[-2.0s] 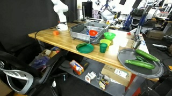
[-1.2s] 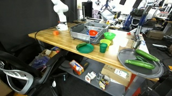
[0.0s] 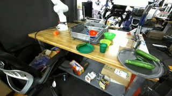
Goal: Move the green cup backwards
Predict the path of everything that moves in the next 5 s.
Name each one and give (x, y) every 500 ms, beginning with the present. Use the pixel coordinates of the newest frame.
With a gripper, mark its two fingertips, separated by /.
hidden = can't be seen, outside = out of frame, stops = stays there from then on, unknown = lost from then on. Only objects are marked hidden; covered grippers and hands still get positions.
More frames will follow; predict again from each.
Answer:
dark green cup: (103, 48) (103, 48) (103, 48) (103, 48) (103, 48) (103, 48) (103, 47) (103, 46) (106, 43) (112, 35) (117, 32)
gripper: (118, 25)/(106, 24) (118, 25)/(106, 23) (113, 32)/(102, 31) (105, 38)/(96, 36) (104, 42)/(95, 41) (104, 44)/(95, 44) (101, 45)/(97, 45) (100, 44)/(100, 44) (103, 41)/(102, 41) (109, 32)/(108, 32) (115, 29)/(114, 29)

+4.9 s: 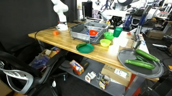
dark green cup: (117, 32) (117, 32) (119, 33) (116, 36) (115, 38) (115, 40) (114, 41) stops
gripper: (115, 29)/(114, 29) (115, 29)/(114, 29) (116, 30)/(115, 30) (115, 33)/(114, 32) (114, 35)/(114, 35) (114, 38)/(114, 38) (113, 38)/(113, 38) (114, 36)/(111, 35) (114, 33)/(109, 31) (117, 31)/(111, 30) (119, 32)/(112, 31)

